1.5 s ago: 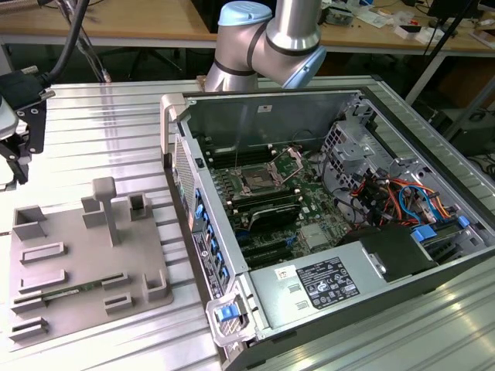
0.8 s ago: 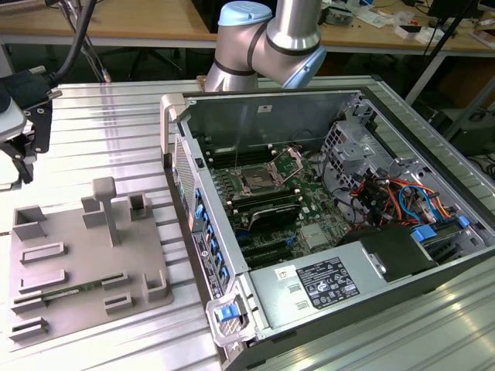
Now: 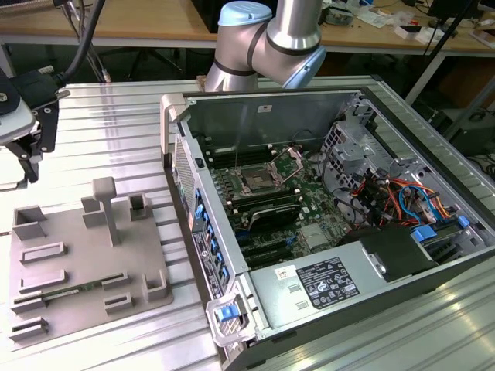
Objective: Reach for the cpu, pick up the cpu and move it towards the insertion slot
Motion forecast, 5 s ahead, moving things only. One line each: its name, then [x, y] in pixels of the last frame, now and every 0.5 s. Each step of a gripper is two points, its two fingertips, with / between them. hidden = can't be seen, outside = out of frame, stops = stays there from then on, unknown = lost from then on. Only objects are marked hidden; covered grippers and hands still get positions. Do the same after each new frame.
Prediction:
square silver CPU chip: [0, 172] [4, 172] [8, 171] [12, 171] [16, 170] [18, 170] [21, 169] [24, 169] [27, 169] [40, 167] [54, 166]
gripper: [35, 182]/outside [38, 181]/outside [44, 181]/outside [48, 180]/outside [51, 180]/[2, 187] [53, 179]/[4, 186] [56, 179]/[7, 186] [58, 179]/[10, 186] [60, 178]/[12, 185] [72, 177]/[25, 183] [85, 175]/[39, 181]

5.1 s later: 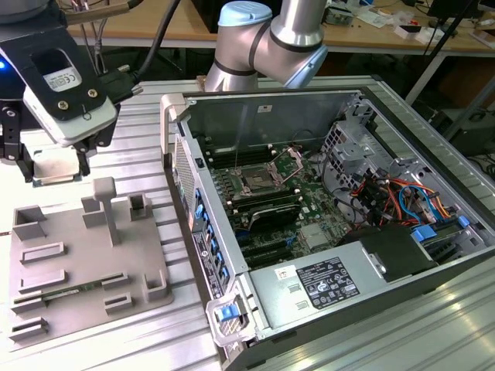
square silver CPU chip: [56, 165] [61, 165] [66, 165] [70, 164] [75, 164] [79, 163] [83, 163] [88, 162] [94, 161] [100, 160] [106, 159]
gripper: [86, 175]/[40, 181] [90, 174]/[45, 181] [95, 173]/[50, 180] [98, 173]/[54, 179] [102, 172]/[58, 179] [106, 172]/[63, 178] [110, 171]/[67, 177] [114, 171]/[71, 177] [120, 170]/[77, 176] [123, 169]/[81, 175] [129, 168]/[88, 174]

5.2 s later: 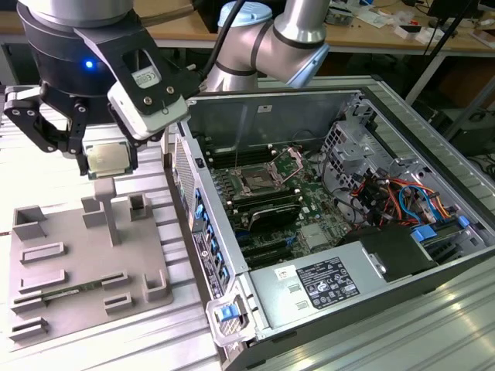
square silver CPU chip: [108, 159] [113, 158] [119, 158] [123, 158] [128, 157] [132, 157] [136, 156] [139, 156] [141, 155] [144, 155] [146, 155]
gripper: [131, 168]/[90, 174] [137, 167]/[96, 173] [142, 167]/[101, 173] [145, 166]/[105, 172] [149, 166]/[110, 171] [154, 165]/[115, 171] [158, 164]/[120, 170] [163, 164]/[124, 169] stops

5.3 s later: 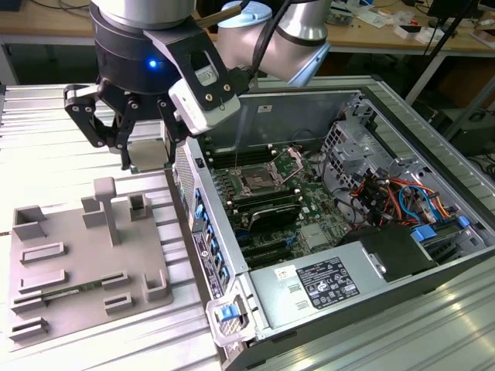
square silver CPU chip: [148, 155] [155, 154] [162, 153] [168, 152] [171, 151] [174, 150] [177, 149] [180, 149] [184, 148] [188, 148] [192, 147]
gripper: [168, 163]/[131, 168] [174, 162]/[137, 167] [181, 161]/[144, 166] [187, 160]/[151, 165] [192, 159]/[156, 165] [195, 158]/[160, 164] [197, 157]/[162, 161] [197, 156]/[162, 161] [200, 156]/[165, 161] [204, 155]/[169, 160] [208, 155]/[174, 159]

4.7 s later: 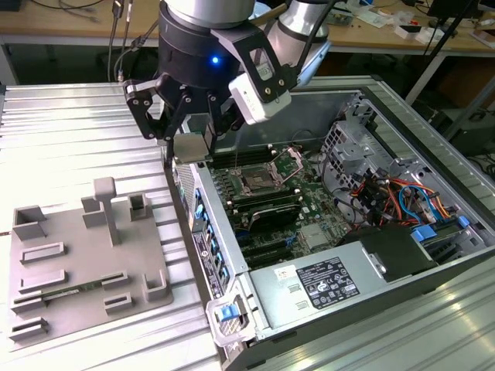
square silver CPU chip: [190, 148] [193, 147] [196, 147] [198, 146] [201, 146] [204, 145] [207, 144] [209, 144] [212, 144] [215, 143] [217, 143]
gripper: [206, 155]/[172, 160] [209, 154]/[175, 159] [211, 154]/[178, 158] [213, 153]/[180, 158] [215, 153]/[182, 157] [219, 152]/[186, 157] [221, 151]/[189, 156] [224, 151]/[191, 156] [227, 151]/[194, 155] [229, 150]/[197, 155] [231, 150]/[199, 154]

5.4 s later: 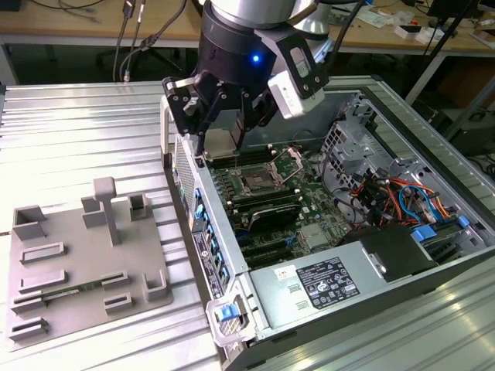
square silver CPU chip: [219, 142] [221, 142] [223, 142] [226, 141] [230, 141] [232, 140] [232, 139] stops
gripper: [232, 150]/[201, 154] [234, 149]/[202, 154] [236, 149]/[205, 153] [238, 149]/[207, 153] [241, 148]/[210, 153] [244, 147]/[214, 151] [244, 146]/[214, 150] stops

